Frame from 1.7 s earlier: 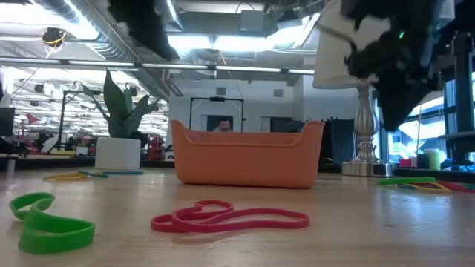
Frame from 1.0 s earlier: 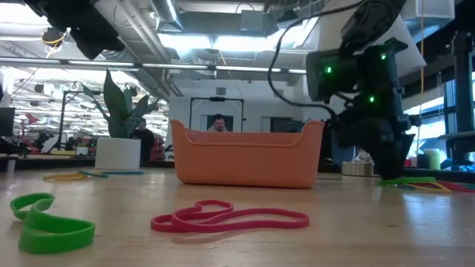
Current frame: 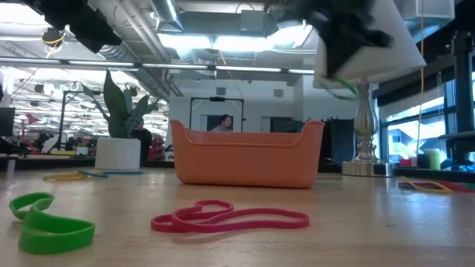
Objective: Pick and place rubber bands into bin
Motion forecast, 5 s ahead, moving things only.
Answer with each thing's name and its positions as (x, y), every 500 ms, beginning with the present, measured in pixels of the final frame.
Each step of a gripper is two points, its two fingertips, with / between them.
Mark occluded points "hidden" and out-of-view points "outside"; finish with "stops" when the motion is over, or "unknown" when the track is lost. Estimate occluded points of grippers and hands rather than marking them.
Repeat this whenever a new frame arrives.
green rubber band: (341, 89) (295, 119) (279, 137) hidden hidden hidden hidden hidden hidden hidden hidden
robot's left gripper: (120, 42)/(111, 33) (115, 46)/(105, 37) (114, 47)/(105, 38) (114, 47)/(105, 37) (109, 45)/(99, 33) (109, 44)/(99, 32) (109, 44)/(99, 32) (103, 41)/(93, 27) (112, 46)/(105, 33) (130, 60)/(130, 54) (143, 119)/(144, 118)
robot's right gripper: (324, 79)/(324, 79) (260, 92)/(260, 92) (278, 135)/(280, 135) (280, 136)/(288, 135) (279, 125)/(288, 126) (293, 78)/(299, 80) (370, 109)/(375, 111) (429, 138)/(434, 139) outside (464, 147)/(467, 147) (453, 146)/(457, 146)

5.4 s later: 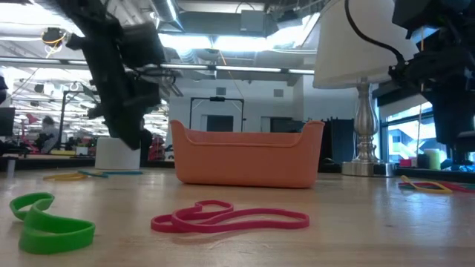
blue rubber band: (111, 174) (111, 174) (113, 163) (127, 110) (141, 58) (223, 91) (218, 132) hidden hidden hidden hidden
robot's left gripper: (136, 150)/(137, 150) (120, 176)/(127, 179) (121, 179)/(121, 179) (148, 111)/(148, 111) (204, 19)/(204, 19) (234, 52)/(234, 52) (232, 109)/(233, 107) (223, 98)/(227, 92) (156, 74)/(156, 74) (106, 92)/(106, 92) (96, 88)/(96, 88)
robot's right gripper: (442, 144)/(445, 145) (437, 143)/(441, 144) (424, 141)/(428, 142) (418, 139)/(422, 141) (417, 139)/(421, 140) (411, 137)/(415, 139) (400, 134)/(404, 135) (397, 132)/(401, 134) (387, 96)/(388, 97) outside outside

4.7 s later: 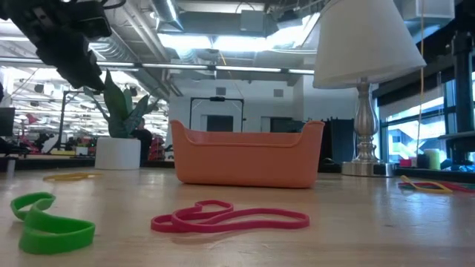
yellow rubber band: hidden hidden hidden hidden hidden hidden hidden (443, 41) (319, 25) (272, 96) hidden
robot's left gripper: (102, 89)/(102, 89) (94, 87)/(94, 87) (87, 85)/(87, 85) (84, 85)/(84, 85) (84, 84)/(83, 84) (84, 84)/(84, 84) (84, 84)/(84, 84) (84, 84)/(84, 84) (84, 84)/(84, 84) (86, 85)/(85, 85) (93, 87)/(93, 87)
robot's right gripper: outside outside outside outside outside outside outside outside (284, 1)/(284, 1) (256, 79)/(256, 79) (249, 138)/(250, 138)

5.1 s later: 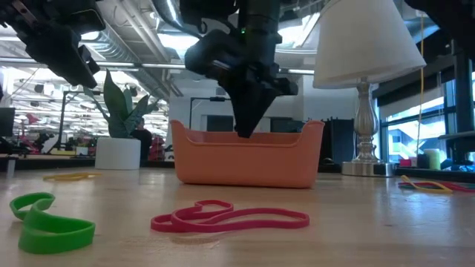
small black block: hidden hidden hidden hidden hidden hidden hidden hidden hidden (238, 134) (252, 91)
robot's left gripper: (93, 87)/(93, 87) (107, 88)/(107, 88) (142, 72)/(142, 71) (190, 76)/(190, 76) (227, 87)/(227, 87) (245, 132)/(250, 130) (229, 166)/(239, 165) (231, 170)/(238, 170) (228, 164)/(228, 164) (233, 134)/(233, 134) (249, 82)/(249, 82)
robot's right gripper: (242, 137)/(245, 138) (241, 105)/(248, 107) (305, 74)/(307, 78) (387, 114)/(387, 117) (389, 123)/(390, 127) (380, 121)/(382, 125) (375, 120)/(378, 124) stops

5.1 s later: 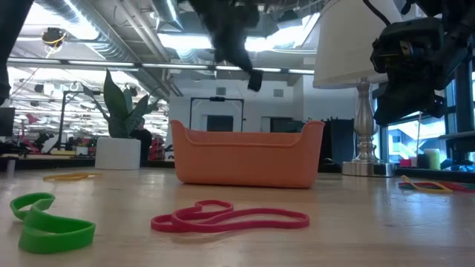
small black block: (255, 80) (242, 107) (241, 131) hidden hidden hidden hidden hidden hidden hidden hidden
red rubber band: (230, 217) (230, 217) (230, 217) (230, 217) (230, 217) (230, 217) (230, 217) (230, 217) (233, 216) (250, 211) (267, 206)
robot's left gripper: (252, 72)/(252, 72) (239, 93)/(239, 93) (239, 128)/(239, 128) (235, 132)/(238, 129) (224, 89)/(228, 84) (183, 84)/(183, 84) (126, 84)/(126, 84) (93, 79)/(93, 78) (67, 76)/(66, 76) (69, 76)/(68, 76) (72, 77)/(71, 77)
robot's right gripper: (374, 120)/(376, 124) (375, 121)/(376, 124) (374, 120)/(376, 124) (373, 119)/(375, 123) (373, 119)/(375, 123) (362, 81)/(362, 82) (311, 16)/(311, 16) (198, 75)/(204, 82) (163, 221)/(194, 205) outside/(214, 255) (214, 177)/(215, 176)

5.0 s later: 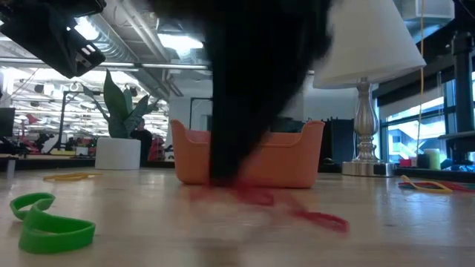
red rubber band: (267, 206) (251, 84) (246, 89) hidden hidden hidden hidden hidden hidden hidden hidden
robot's left gripper: (72, 77)/(71, 77) (72, 77)/(71, 77) (72, 77)/(71, 77) (75, 78)/(74, 78) (76, 78)/(76, 78) (86, 80)/(86, 80) (91, 59)/(91, 59) (20, 68)/(20, 68) outside outside outside
robot's right gripper: (214, 177)/(215, 176) (245, 46)/(246, 46) (243, 125)/(243, 125) (251, 160)/(255, 159) (238, 139)/(252, 139) (256, 89)/(267, 89) (360, 43)/(360, 56) (457, 94)/(451, 103) (463, 116)/(456, 123) (463, 116)/(455, 123) (462, 112)/(455, 120)

